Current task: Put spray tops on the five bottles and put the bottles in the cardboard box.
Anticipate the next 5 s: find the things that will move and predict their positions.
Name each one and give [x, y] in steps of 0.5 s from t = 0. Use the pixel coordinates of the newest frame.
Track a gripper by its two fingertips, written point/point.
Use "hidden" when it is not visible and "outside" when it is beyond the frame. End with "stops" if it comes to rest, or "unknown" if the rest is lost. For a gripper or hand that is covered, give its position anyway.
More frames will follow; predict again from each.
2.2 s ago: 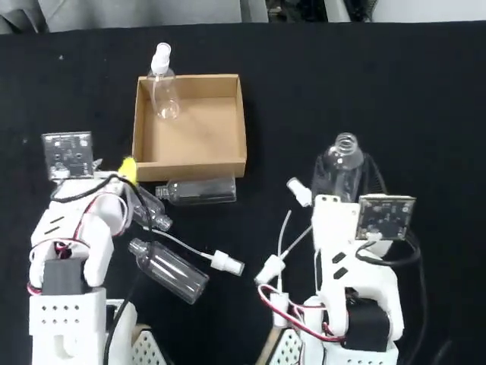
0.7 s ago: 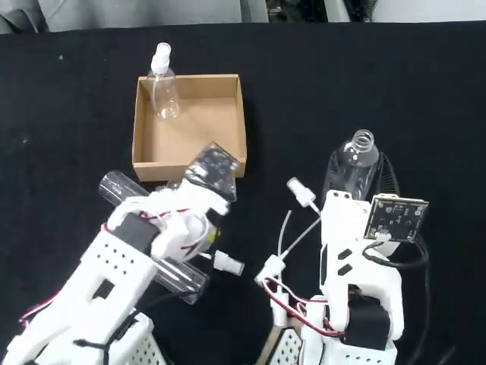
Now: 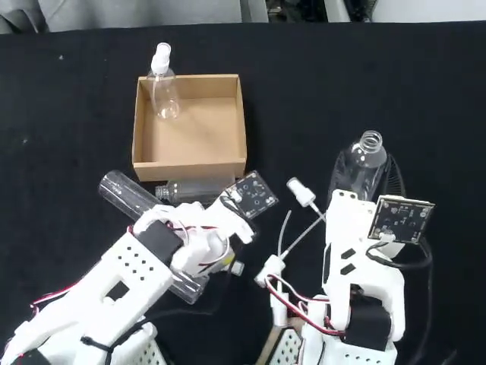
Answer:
clear plastic bottle: [362, 167] [362, 167] [362, 167] [363, 167] [363, 167] [363, 167] [363, 167] [359, 167] [338, 165] [314, 167] [290, 169]
white spray top with tube: [208, 255] [208, 255] hidden hidden hidden [199, 261] hidden hidden [181, 228] [166, 209] [152, 191]
clear plastic bottle: [170, 271] [169, 271] [169, 271] [163, 285] [159, 295] [157, 303] stops
left gripper: [230, 262]/[217, 243] [233, 270]/[221, 248] [238, 272]/[227, 249] [239, 272]/[230, 251] [238, 267]/[231, 252] [236, 258]/[231, 249] [235, 235]/[228, 226] [225, 209]/[215, 203] [206, 188]/[195, 186] [178, 168]/[167, 169] [150, 148]/[140, 152]
right gripper: [342, 151]/[388, 153] [342, 151]/[388, 153] [342, 151]/[388, 153] [342, 151]/[389, 153] [342, 151]/[389, 153] [342, 151]/[389, 153] [342, 151]/[389, 153] [338, 150]/[384, 152] [316, 151]/[362, 148] [292, 155]/[335, 148] [268, 159]/[309, 148]

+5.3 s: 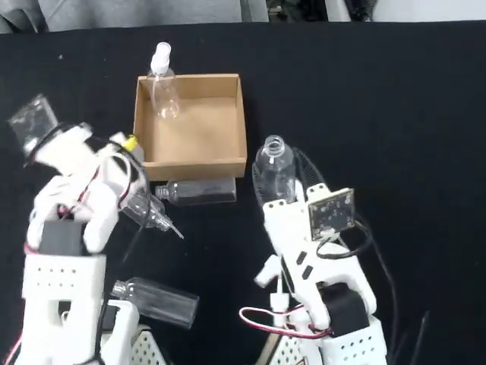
clear plastic bottle: [276, 170] [264, 176] [253, 186] [244, 193] [242, 194] [240, 194] stops
white spray top with tube: [143, 180] [119, 163] [99, 155] [92, 153] [103, 149] [113, 145] [120, 144] [120, 144] [131, 144] [137, 152] [133, 152]
left gripper: [133, 135]/[123, 141] [107, 129]/[101, 138] [82, 125]/[79, 136] [70, 127]/[68, 136] [79, 125]/[77, 134] [89, 123]/[86, 131] [96, 123]/[93, 130] [96, 122]/[93, 130] [109, 121]/[104, 129] [117, 127]/[110, 134] [113, 127]/[106, 134]
right gripper: [254, 162]/[293, 148] [241, 173]/[279, 152] [226, 185]/[261, 160] [217, 195]/[249, 167] [217, 198]/[248, 169] [217, 201]/[246, 171] stops

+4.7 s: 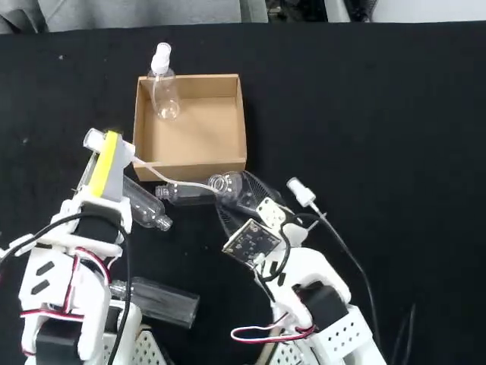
white spray top with tube: [133, 155] [133, 150] [144, 152] [161, 158] [180, 167] [201, 176] [210, 182] [211, 184] stops
left gripper: [113, 131]/[106, 138] [113, 125]/[106, 132] [124, 125]/[116, 132] [144, 132]/[134, 138] [167, 142]/[156, 149] [194, 155]/[181, 160] [211, 163]/[191, 169] [221, 166]/[191, 173] [219, 164]/[192, 171] [217, 162]/[193, 169] [215, 158]/[193, 168]

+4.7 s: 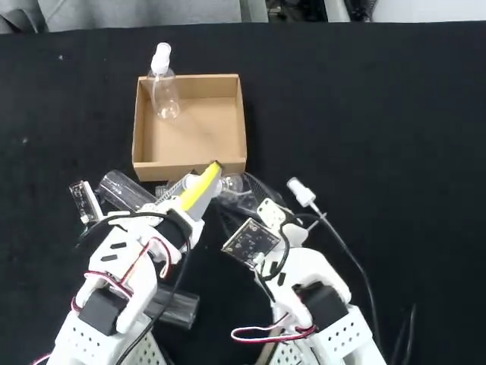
clear plastic bottle: [238, 194] [238, 194] [239, 194] [239, 196] [236, 195] [225, 197] [220, 198] [219, 195] [219, 191] stops
white spray top with tube: [213, 186] [214, 186] [215, 185] [220, 180] [222, 173] [211, 177] [210, 182] [217, 188] stops
left gripper: [217, 161]/[194, 169] [214, 157]/[193, 167] [209, 154]/[189, 165] [191, 143]/[172, 156] [177, 138]/[157, 152] [179, 141]/[158, 154] [192, 149]/[169, 158] [204, 156]/[179, 162] [192, 155]/[166, 162] [158, 146]/[132, 158] [119, 153]/[103, 162]
right gripper: [216, 202]/[244, 172] [216, 202]/[244, 172] [215, 201]/[244, 172] [214, 199]/[244, 171] [210, 195]/[245, 170] [200, 200]/[233, 172] [195, 202]/[229, 173] [196, 203]/[229, 173] [198, 202]/[230, 172] [200, 199]/[232, 172] [201, 198]/[233, 172]

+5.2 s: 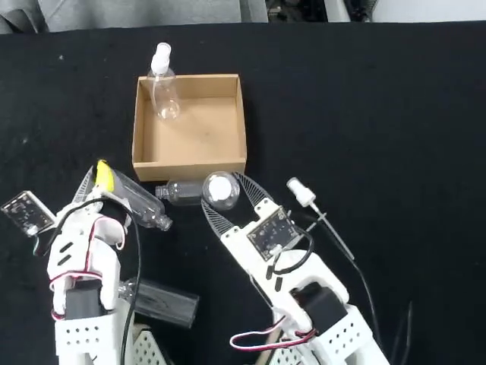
clear plastic bottle: [221, 191] [226, 189] [231, 187] [230, 171] [204, 150] [182, 134] [169, 120] [156, 106] [157, 115] stops
white spray top with tube: [220, 189] [229, 188] [238, 187] [241, 173] [210, 143] [181, 119] [166, 103] [150, 87] [151, 94] stops
left gripper: [102, 160]/[93, 166] [92, 166]/[84, 172] [82, 172]/[76, 178] [80, 173]/[74, 179] stops
right gripper: [201, 198]/[233, 172] [206, 197]/[240, 169] [211, 196]/[246, 166] [205, 180]/[246, 146] [180, 155]/[219, 121] [159, 136]/[195, 106] [147, 120]/[181, 96] [134, 105]/[167, 87] [137, 110]/[170, 95] stops

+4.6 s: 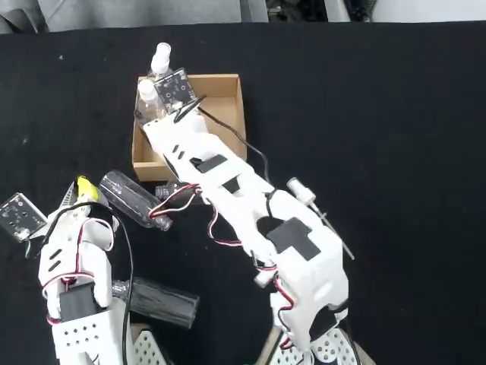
white spray top with tube: [150, 97] [151, 95] [150, 92] [150, 89] [156, 90] [157, 92] stops
left gripper: [80, 176]/[74, 181] [80, 176]/[74, 181] [80, 176]/[74, 181] [80, 176]/[74, 181] [79, 176]/[73, 181] [77, 177]/[71, 182] [76, 177]/[70, 182] [70, 178]/[64, 184] [62, 180]/[56, 186] [50, 182]/[44, 189] [27, 186]/[21, 193]
right gripper: [135, 112]/[169, 97] [135, 111]/[169, 95] [134, 109]/[168, 93] [136, 107]/[172, 91] [142, 111]/[182, 94] [145, 117]/[186, 96] [147, 121]/[188, 98] [150, 124]/[191, 100] [157, 128]/[196, 103] [161, 141]/[195, 114] [144, 180]/[169, 147]

